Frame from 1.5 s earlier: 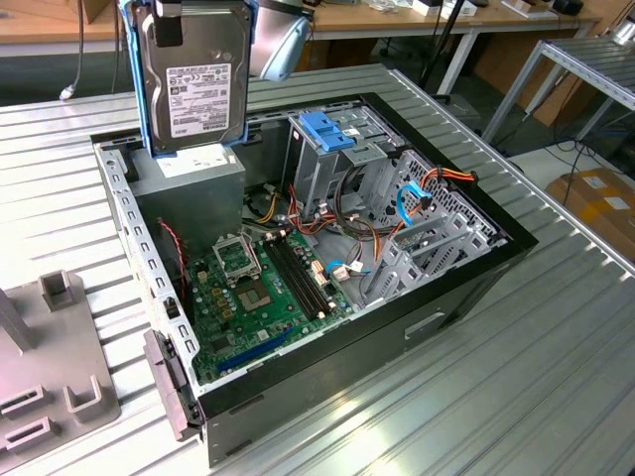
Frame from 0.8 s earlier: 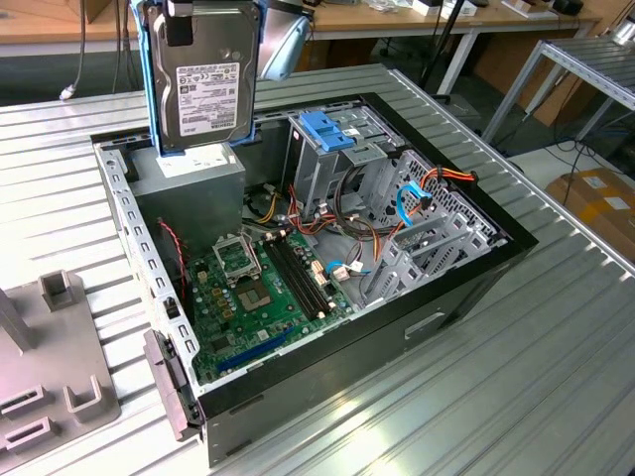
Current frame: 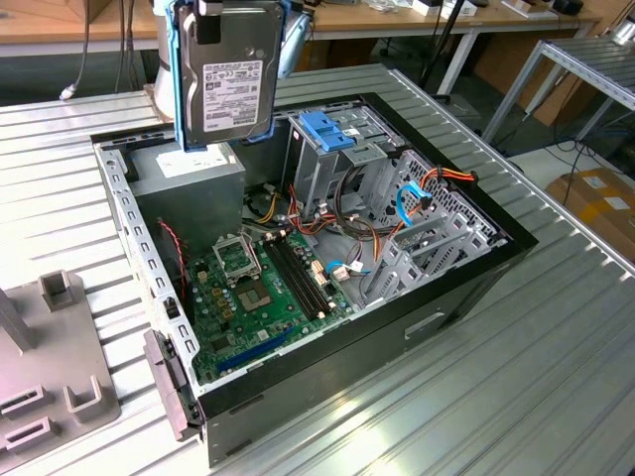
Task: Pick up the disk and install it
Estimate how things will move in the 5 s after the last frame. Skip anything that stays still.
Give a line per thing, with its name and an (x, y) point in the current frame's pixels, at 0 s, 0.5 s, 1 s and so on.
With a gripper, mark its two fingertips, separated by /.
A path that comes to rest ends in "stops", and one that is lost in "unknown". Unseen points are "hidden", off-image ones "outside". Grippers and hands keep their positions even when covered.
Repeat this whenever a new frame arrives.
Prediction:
hard disk in blue caddy: (227, 71) (250, 69) (273, 67) (296, 64) (313, 62) (329, 60) (343, 58) (346, 58) stops
gripper: (203, 34)/(215, 46) (230, 32)/(242, 44) (250, 30)/(262, 42) (275, 28)/(288, 40) (293, 27)/(307, 38) (313, 25)/(327, 36) (329, 24)/(343, 35) stops

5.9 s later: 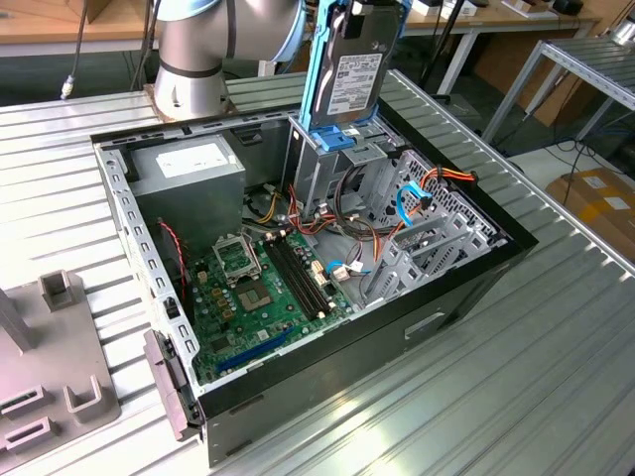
hard disk in blue caddy: (353, 61) (359, 62) (365, 62) (370, 64) (375, 66) (380, 69) (385, 73) stops
gripper: (336, 28)/(350, 38) (338, 28)/(353, 38) (348, 28)/(362, 38) (356, 30)/(370, 40) (361, 33)/(376, 43) (365, 35)/(380, 46) (371, 39)/(387, 50) (374, 41)/(390, 52) (375, 41)/(390, 52) (375, 41)/(391, 51) (376, 36)/(392, 47)

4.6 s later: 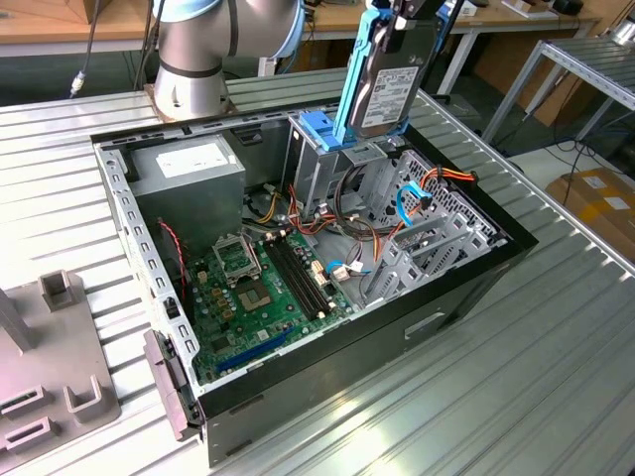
hard disk in blue caddy: (388, 75) (389, 71) (390, 69) (392, 72) (405, 82) (416, 91) (425, 100) (433, 107) (442, 115) (452, 124) (466, 136)
gripper: (375, 40)/(391, 51) (377, 35)/(393, 46) (377, 33)/(393, 44) (378, 34)/(394, 45) (395, 47)/(412, 58) (406, 55)/(424, 68) (415, 63)/(434, 75) (425, 70)/(444, 83) (434, 77)/(454, 91) (448, 88)/(469, 103) (463, 100)/(485, 116)

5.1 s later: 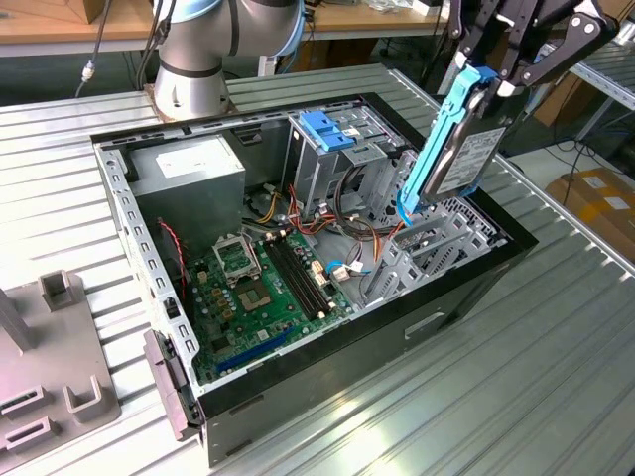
hard disk in blue caddy: (468, 139) (476, 146) (480, 150) (481, 151) (480, 151) (479, 151) (479, 152) (478, 152) (478, 152) (479, 153) (477, 158)
gripper: (465, 102)/(487, 117) (474, 109)/(497, 125) (478, 111)/(500, 127) (477, 111)/(500, 127) (477, 111)/(500, 127) (477, 111)/(500, 127) (473, 113)/(496, 129) (473, 113)/(495, 129) (473, 113)/(495, 129) (475, 113)/(497, 129) (470, 122)/(492, 138)

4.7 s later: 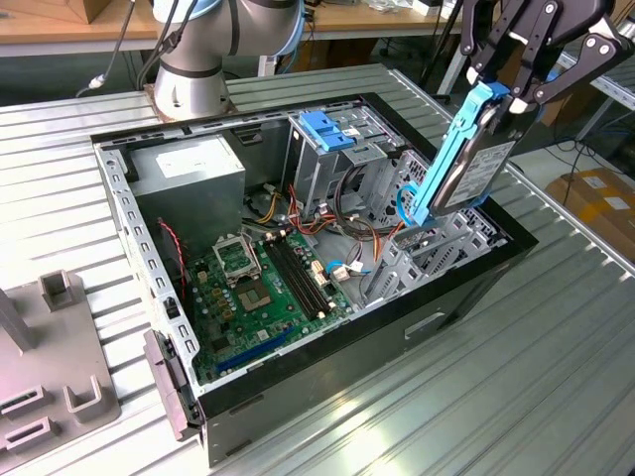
hard disk in blue caddy: (479, 154) (475, 160) (473, 164) (471, 166) (470, 166) stops
gripper: (473, 116)/(496, 132) (470, 123)/(491, 139) (468, 125)/(490, 141) (467, 128)/(488, 144) (466, 129)/(488, 145) stops

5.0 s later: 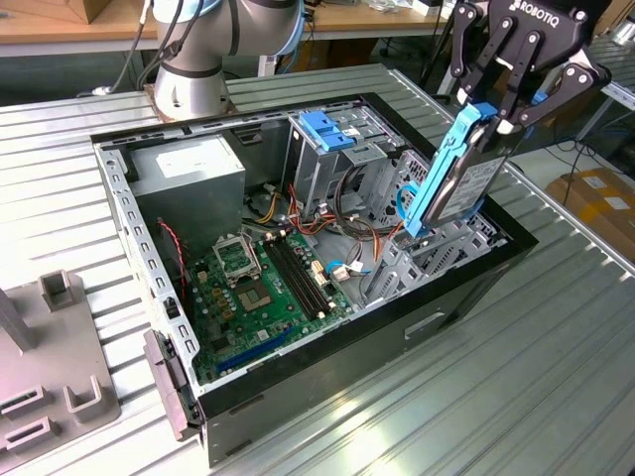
hard disk in blue caddy: (468, 171) (464, 177) (461, 181) (460, 183) (459, 184) (457, 187) (453, 191) (448, 201) (443, 210) (438, 218) (422, 244)
gripper: (464, 133)/(485, 149) (461, 139)/(481, 155) (458, 144)/(478, 160) (457, 146)/(477, 162) (456, 148)/(475, 164) (454, 149)/(473, 165) (451, 155)/(470, 170) (446, 164)/(464, 179) (438, 178)/(456, 193) (434, 186)/(451, 202) (431, 184)/(453, 203)

